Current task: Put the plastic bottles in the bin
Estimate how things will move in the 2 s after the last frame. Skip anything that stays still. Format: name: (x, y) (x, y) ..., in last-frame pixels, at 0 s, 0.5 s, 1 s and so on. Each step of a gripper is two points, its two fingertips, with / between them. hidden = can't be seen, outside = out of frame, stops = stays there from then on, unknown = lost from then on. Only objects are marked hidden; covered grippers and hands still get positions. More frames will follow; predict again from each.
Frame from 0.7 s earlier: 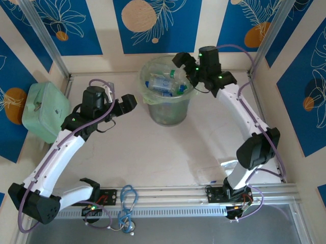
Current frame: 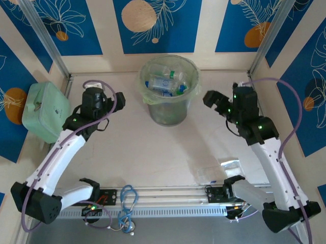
robot's left gripper: (98, 102)/(117, 95) (92, 113)/(110, 111) (87, 117)/(105, 115) (93, 116)/(111, 115) (94, 115)/(112, 114)
robot's right gripper: (212, 94)/(229, 105) (228, 132)/(245, 140) (219, 115)/(236, 120) (211, 113)/(227, 115) (210, 113)/(226, 115)

